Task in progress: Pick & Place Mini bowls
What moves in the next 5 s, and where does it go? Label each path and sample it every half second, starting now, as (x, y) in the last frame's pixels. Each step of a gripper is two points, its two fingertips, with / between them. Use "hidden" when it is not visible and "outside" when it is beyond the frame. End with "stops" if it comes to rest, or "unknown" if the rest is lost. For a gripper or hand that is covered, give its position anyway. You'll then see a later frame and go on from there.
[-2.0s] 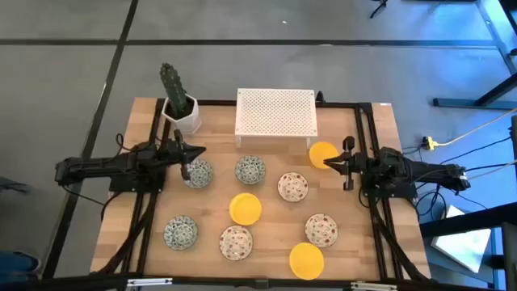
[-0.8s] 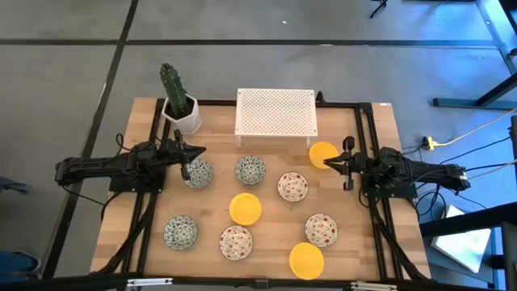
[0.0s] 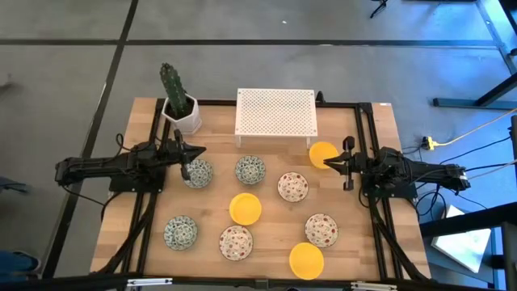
yellow mini bowl: (324, 155) (324, 155) (324, 155) (324, 155) (324, 155) (324, 154) (324, 148) (325, 142) (312, 108) (305, 96) (305, 97)
robot's left gripper: (206, 149)/(206, 149) (206, 149)/(206, 149) (203, 141)/(203, 141) (187, 119)/(187, 119) (192, 113)/(193, 114) (206, 113)/(208, 115) (206, 113)/(209, 116) (206, 113)/(208, 116) (211, 112)/(213, 114) (216, 121)/(218, 124) (214, 121)/(216, 124)
robot's right gripper: (323, 164)/(323, 162) (323, 169)/(323, 168) (324, 160)/(325, 159) (329, 149)/(333, 145) (328, 145)/(336, 139) (328, 150)/(335, 144) (330, 148)/(332, 147) (335, 139)/(335, 139) (323, 90)/(323, 90) (316, 89)/(317, 89) (316, 88)/(322, 84)

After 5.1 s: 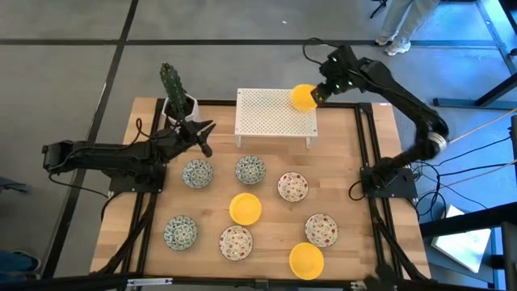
red floral mini bowl: (292, 187) (292, 187) (292, 187) (292, 187) (293, 188) (293, 192) (284, 173) (279, 169) (279, 167) (275, 163) (274, 156)
robot's left gripper: (213, 121)/(216, 124) (213, 121)/(215, 124) (215, 122)/(217, 125) (217, 126)/(219, 129) (217, 130)/(219, 133) (217, 133)/(221, 139) (241, 145)/(244, 152) (270, 147)/(274, 157) (266, 150)/(270, 161) (269, 149)/(272, 158) (267, 146)/(268, 146)
robot's right gripper: (317, 91)/(324, 87) (318, 161)/(321, 154) (303, 217)/(301, 210) (300, 179)/(303, 171) (300, 176)/(304, 170) (300, 182)/(301, 179) (294, 157)/(294, 156) (288, 156)/(288, 155) (290, 149)/(290, 149) (286, 152)/(286, 152) (284, 156)/(284, 155)

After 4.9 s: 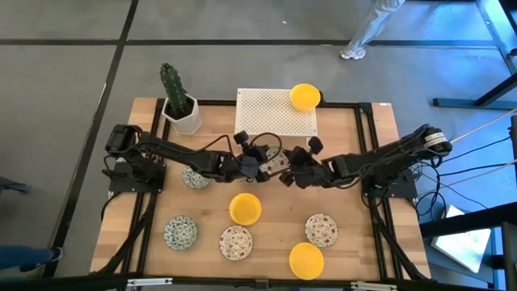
red floral mini bowl: (274, 161) (276, 136) (258, 97) stops
red floral mini bowl: (322, 230) (322, 230) (322, 230) (322, 230) (322, 230) (320, 232) (319, 234) (319, 234) (317, 226) (310, 205) (304, 191)
robot's left gripper: (267, 146)/(268, 147) (269, 118)/(269, 118) (248, 89)/(249, 89) (248, 90)/(249, 90) (247, 82)/(253, 87) (274, 127)/(277, 138) (272, 137)/(275, 148) (270, 144)/(274, 154) (276, 153)/(279, 163) (287, 166)/(288, 175) (296, 166)/(297, 176)
robot's right gripper: (284, 155)/(284, 154) (290, 154)/(297, 144) (302, 163)/(308, 152) (299, 171)/(304, 160) (303, 180)/(307, 168) (328, 206)/(332, 197) (325, 221)/(328, 213) (324, 226)/(327, 218) (323, 223)/(323, 221) (316, 194)/(316, 194) (312, 177)/(312, 176)

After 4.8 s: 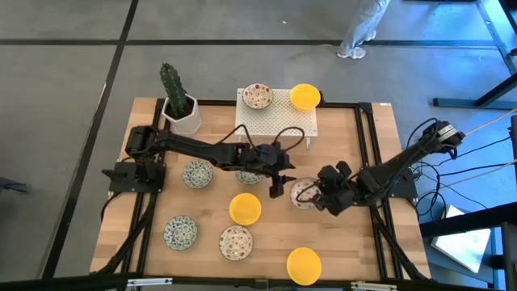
red floral mini bowl: (306, 193) (301, 188) (297, 184) (288, 158) (269, 111) (260, 92) stops
robot's left gripper: (295, 167)/(296, 177) (297, 167)/(298, 178) (292, 165)/(292, 166) (284, 156)/(284, 156) (249, 80)/(249, 80) (249, 85)/(250, 85) (246, 85)/(248, 86) (239, 78)/(244, 81) (226, 143)/(228, 150) (237, 223)/(236, 230) (228, 226)/(229, 237)
robot's right gripper: (314, 182)/(314, 182) (306, 174)/(306, 174) (304, 173)/(304, 172) (304, 175)/(307, 170) (306, 172)/(312, 163) (305, 174)/(311, 165) (305, 176)/(310, 166) (305, 176)/(310, 166) (299, 189)/(303, 178) (293, 196)/(296, 185) (291, 197)/(295, 186)

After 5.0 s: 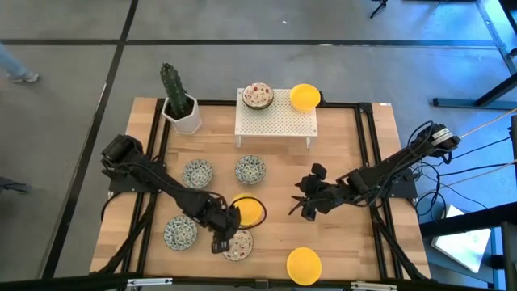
red floral mini bowl: (237, 243) (232, 245) (228, 246) (235, 222) (250, 139) (254, 89) (255, 88) (256, 90) stops
robot's left gripper: (228, 226)/(229, 237) (228, 221)/(230, 231) (226, 226)/(227, 234) (229, 230)/(229, 231) (234, 111)/(235, 112) (244, 81)/(244, 81) (243, 85)/(244, 86) (242, 85)/(245, 86) (242, 73)/(247, 78) (244, 109)/(247, 116) (235, 124)/(238, 132)
robot's right gripper: (291, 197)/(295, 186) (291, 197)/(294, 186) (291, 197)/(294, 186) (290, 192)/(293, 181) (289, 191)/(293, 180) (291, 191)/(294, 180) (290, 180)/(294, 169) (289, 176)/(293, 165) (287, 174)/(290, 163) (263, 186)/(261, 175) (257, 184)/(254, 174)

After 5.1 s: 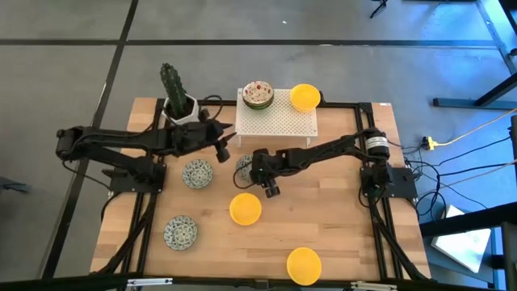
blue patterned mini bowl: (251, 169) (261, 164) (272, 132) (277, 120) (281, 119) stops
robot's left gripper: (233, 125)/(236, 132) (229, 120)/(233, 127) (227, 119)/(231, 126) (227, 119)/(231, 126) (227, 119)/(231, 126) (227, 119)/(231, 126) (220, 137)/(223, 144) (221, 148)/(224, 154) (213, 186)/(215, 194) (204, 177)/(208, 187) (202, 182)/(204, 188)
robot's right gripper: (256, 181)/(254, 174) (262, 179)/(262, 178) (272, 144)/(272, 143) (275, 133)/(275, 129) (284, 132)/(284, 129) (282, 131)/(283, 127) (279, 137)/(280, 130) (283, 140)/(283, 134) (292, 149)/(293, 142) (291, 152)/(292, 146) (291, 154)/(291, 147)

